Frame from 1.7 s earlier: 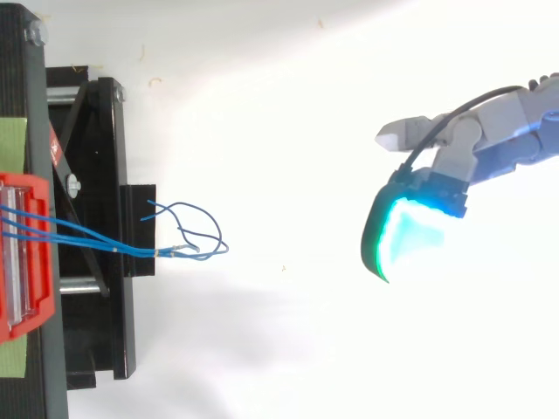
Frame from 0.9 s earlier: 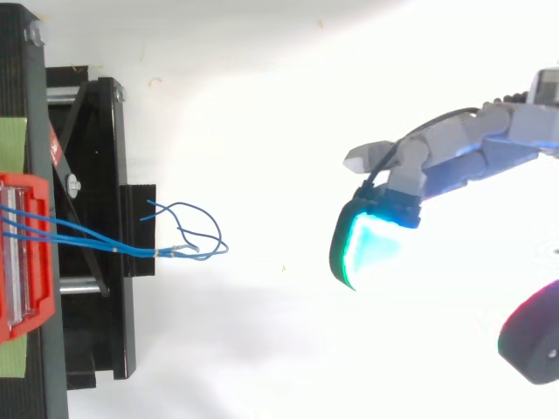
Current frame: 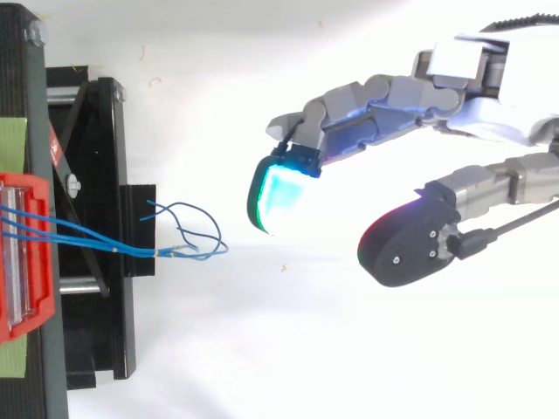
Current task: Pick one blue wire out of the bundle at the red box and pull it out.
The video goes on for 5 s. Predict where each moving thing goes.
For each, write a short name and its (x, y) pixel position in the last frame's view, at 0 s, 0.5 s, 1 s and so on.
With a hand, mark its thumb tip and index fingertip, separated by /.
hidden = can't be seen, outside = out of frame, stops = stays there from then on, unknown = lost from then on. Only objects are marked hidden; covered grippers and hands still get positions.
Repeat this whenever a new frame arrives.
bundle of blue wires: (131, 241) (131, 241) (131, 241) (131, 241) (134, 246) (135, 243) (137, 241) (138, 240) (138, 236) (139, 232) (139, 231)
five-fingered robot hand: (359, 249)/(275, 230) (314, 220)/(248, 207) (268, 192)/(221, 184) (201, 240)/(165, 223) (176, 303)/(146, 280) (171, 309)/(144, 285) (161, 291)/(141, 280) (157, 282)/(141, 280) (155, 279)/(139, 278) (153, 269)/(136, 275) (148, 242)/(135, 273)

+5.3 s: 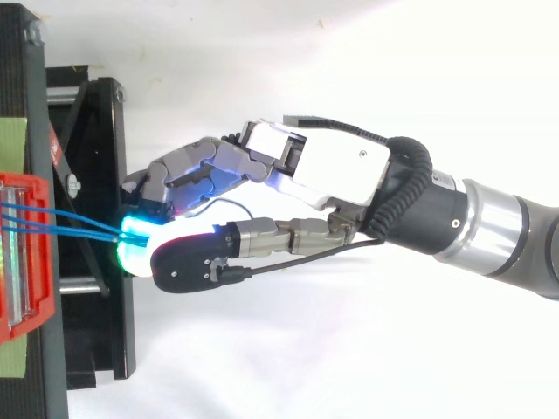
bundle of blue wires: (141, 232) (141, 231) (148, 228) (161, 224) (174, 221) (171, 223) (171, 220) stops
five-fingered robot hand: (151, 258)/(135, 273) (148, 263)/(137, 273) (143, 266)/(133, 271) (166, 271)/(163, 267) (186, 295)/(170, 263) (177, 286)/(170, 262) (170, 261)/(169, 257) (170, 261)/(170, 254) (176, 272)/(174, 256) (183, 284)/(177, 258) (184, 287)/(178, 258)

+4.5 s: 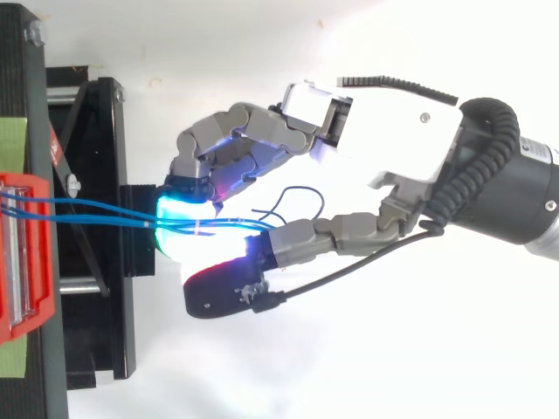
five-fingered robot hand: (183, 284)/(177, 258) (184, 287)/(178, 258) (185, 289)/(180, 258) (172, 248)/(176, 254) (166, 229)/(173, 252) (170, 242)/(173, 252) (173, 254)/(174, 253) (176, 271)/(173, 254) (176, 279)/(171, 255) (175, 275)/(171, 255) (174, 274)/(170, 254)

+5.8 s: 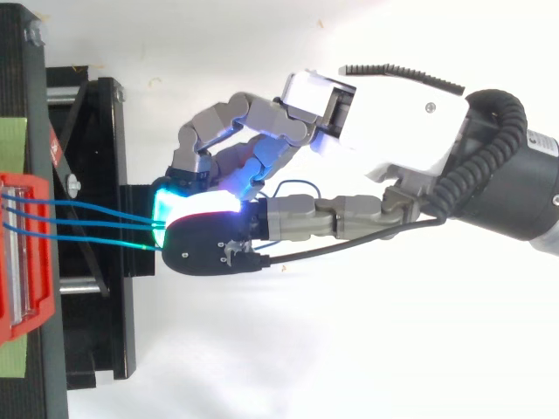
bundle of blue wires: (167, 226) (161, 235) (153, 247) (150, 248) (149, 248) stops
five-fingered robot hand: (162, 237)/(171, 252) (173, 260)/(175, 256) (185, 289)/(179, 261) (183, 284)/(178, 262) (187, 290)/(181, 265) (189, 293)/(182, 267) (189, 293)/(182, 269) (188, 290)/(183, 269) (189, 290)/(186, 268) (191, 293)/(189, 268) (193, 297)/(193, 269)

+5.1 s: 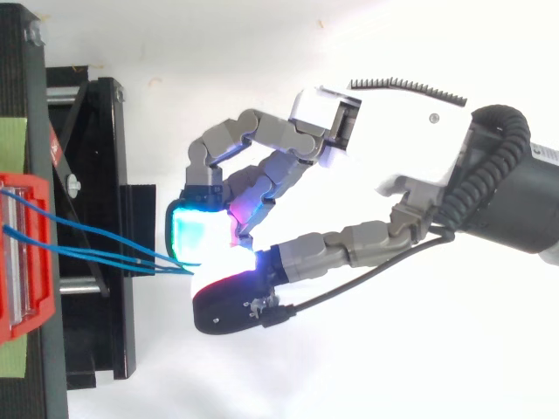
five-fingered robot hand: (193, 298)/(194, 269) (198, 301)/(200, 271) (203, 305)/(206, 274) (209, 309)/(211, 277) stops

